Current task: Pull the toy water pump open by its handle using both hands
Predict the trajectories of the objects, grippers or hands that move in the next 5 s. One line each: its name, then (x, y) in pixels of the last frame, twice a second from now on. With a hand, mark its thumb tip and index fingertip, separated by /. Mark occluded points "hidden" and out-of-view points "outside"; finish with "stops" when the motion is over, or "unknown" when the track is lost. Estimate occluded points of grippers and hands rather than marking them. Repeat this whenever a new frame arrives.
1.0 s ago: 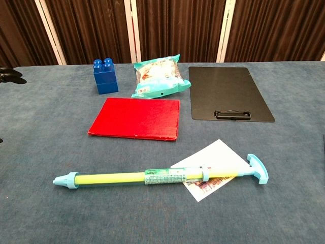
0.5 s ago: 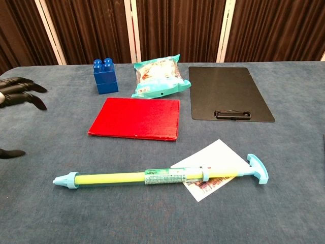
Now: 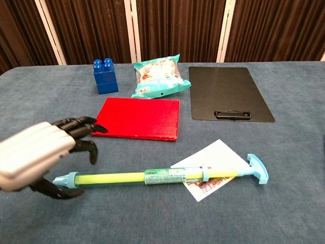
blue and yellow toy water pump: (161, 176) (161, 176) (162, 174) (162, 173) (157, 168) (146, 150) (154, 144) (154, 144) (155, 142) (153, 142) (147, 136)
left robot hand: (84, 191)/(93, 164) (101, 191)/(110, 162) (101, 185)/(106, 160) (102, 183)/(103, 163) (99, 178)/(97, 161) (92, 160)/(90, 144) (104, 157)/(102, 140) (104, 156)/(101, 139) (106, 155)/(104, 138) (104, 154)/(101, 136) (96, 148)/(93, 129)
right robot hand: outside outside outside outside outside outside (305, 158)/(289, 111) (247, 162)/(233, 119) (224, 158)/(214, 134) (220, 151)/(218, 135) (227, 146)/(227, 127)

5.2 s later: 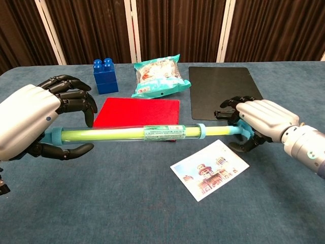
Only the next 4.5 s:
blue and yellow toy water pump: (145, 133) (139, 123) (130, 113) (124, 104) (124, 98) (126, 93) (128, 91) (139, 118) (153, 147) (158, 156)
left robot hand: (93, 145)/(90, 127) (84, 137)/(80, 117) (71, 129)/(65, 108) (57, 124)/(50, 101) (43, 121)/(37, 97) (35, 120)/(29, 95) (31, 121)/(25, 96) (44, 132)/(48, 94) (50, 144)/(61, 82) outside
right robot hand: (230, 144)/(230, 124) (232, 136)/(236, 113) (238, 126)/(242, 101) (246, 113)/(250, 87) (254, 101)/(259, 76) (261, 89)/(266, 65) (269, 81)/(274, 57) (270, 93)/(266, 55) (271, 116)/(255, 69) (289, 126)/(269, 72)

